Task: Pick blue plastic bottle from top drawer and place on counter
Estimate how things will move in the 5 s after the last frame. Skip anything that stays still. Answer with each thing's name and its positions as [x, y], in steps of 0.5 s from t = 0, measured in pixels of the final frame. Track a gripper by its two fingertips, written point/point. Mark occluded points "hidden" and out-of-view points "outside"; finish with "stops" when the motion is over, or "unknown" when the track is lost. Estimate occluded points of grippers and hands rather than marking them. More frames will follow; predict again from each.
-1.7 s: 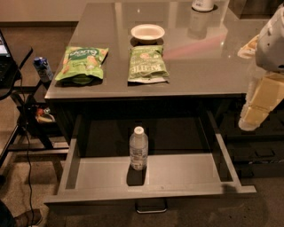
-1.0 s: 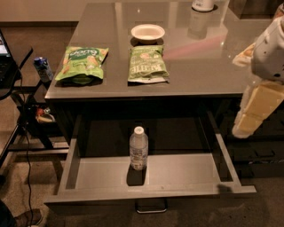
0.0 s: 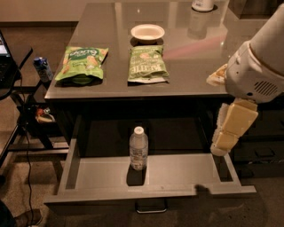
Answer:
robot gripper: [217, 152]/[208, 81] [199, 164]/[189, 97] [187, 169]/[179, 105] [179, 171]/[171, 108] [167, 169]/[163, 109] [159, 164]/[157, 108] [154, 161]/[154, 109] [151, 164]/[153, 113] [147, 170]/[150, 121] [142, 173]/[147, 126] [137, 173]/[143, 127]

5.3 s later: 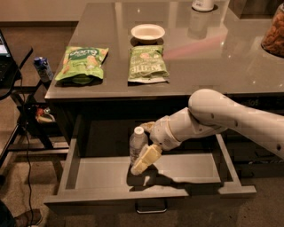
clear plastic water bottle: [139, 149] [137, 150] [134, 152] [133, 152] [133, 152] [133, 151] [134, 150] [137, 138] [141, 121] [141, 116] [142, 102]
robot gripper: [134, 172]/[140, 127] [127, 169]/[133, 131] [124, 161]/[128, 137] [124, 158]/[127, 139] [123, 155]/[126, 139] [123, 153]/[126, 137] [122, 151]/[126, 135] [125, 140]/[128, 124] [128, 123]/[131, 106] [128, 118]/[131, 102] [128, 104]/[132, 87]

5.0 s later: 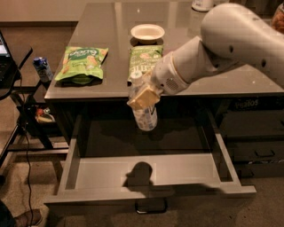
clear plastic water bottle: [142, 102] [163, 88] [172, 79] [174, 70] [179, 59] [184, 48] [193, 36] [198, 36] [213, 35] [213, 39] [207, 47]
robot gripper: [128, 104]/[132, 87] [149, 89]/[152, 73] [159, 79]/[162, 63] [161, 70]/[164, 55] [166, 57]/[170, 44] [171, 45]/[175, 32] [179, 32]/[184, 20] [185, 32]/[189, 20] [201, 31]/[205, 19] [201, 34]/[206, 23] [197, 40]/[201, 29]

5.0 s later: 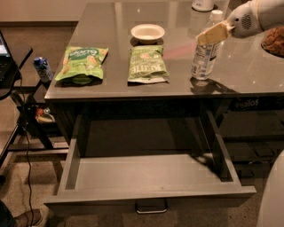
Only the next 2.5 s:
clear plastic water bottle: [207, 47] [208, 49] [210, 52] stops
robot gripper: [197, 40]/[201, 29] [199, 42]/[202, 31] [200, 45]/[204, 34] [201, 47]/[205, 35] [200, 49]/[207, 33] [198, 51]/[208, 31]

